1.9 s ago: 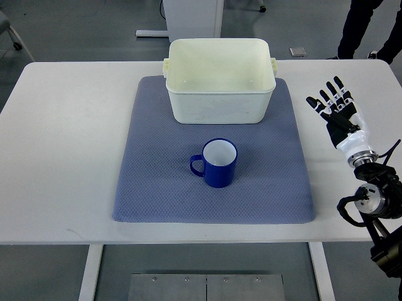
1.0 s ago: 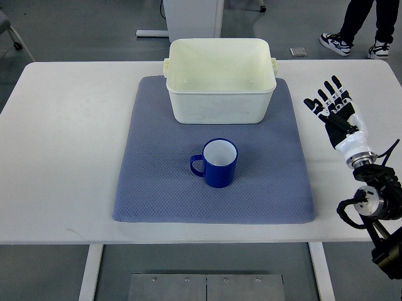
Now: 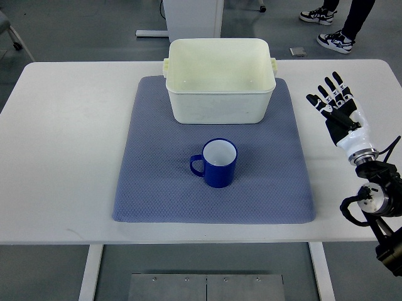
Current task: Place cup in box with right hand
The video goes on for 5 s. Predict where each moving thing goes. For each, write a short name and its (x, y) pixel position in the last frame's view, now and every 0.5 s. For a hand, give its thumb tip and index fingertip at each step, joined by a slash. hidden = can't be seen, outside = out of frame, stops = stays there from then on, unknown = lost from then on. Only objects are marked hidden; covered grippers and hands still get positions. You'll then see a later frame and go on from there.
blue mug: (217, 163) (217, 163) (217, 163) (217, 163) (217, 163) (217, 163) (217, 163) (217, 163) (216, 164) (217, 156) (236, 134)
black and white robot hand: (322, 112)/(308, 96) (334, 104)/(320, 88) (322, 82)/(304, 66) (260, 103)/(256, 73) (231, 137)/(232, 103) (223, 154)/(229, 120) (215, 166)/(221, 127) (207, 176)/(214, 131) (203, 183)/(208, 135) (204, 171)/(214, 136) (223, 150)/(237, 118)

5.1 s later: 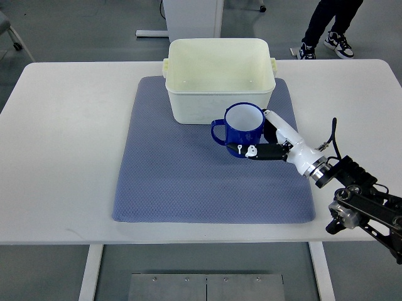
blue mug: (241, 130) (252, 85) (264, 41) (255, 35) (242, 50) (239, 54) (234, 75) (229, 95) stops
black and white robot hand: (227, 146)/(242, 114) (237, 101)/(254, 69) (247, 55)/(267, 24) (237, 45)/(257, 21) (225, 59)/(243, 36) (224, 64)/(240, 39) (226, 67)/(243, 37) (242, 57)/(263, 29) (277, 60)/(295, 42) (317, 75)/(308, 61) (327, 91)/(313, 76)

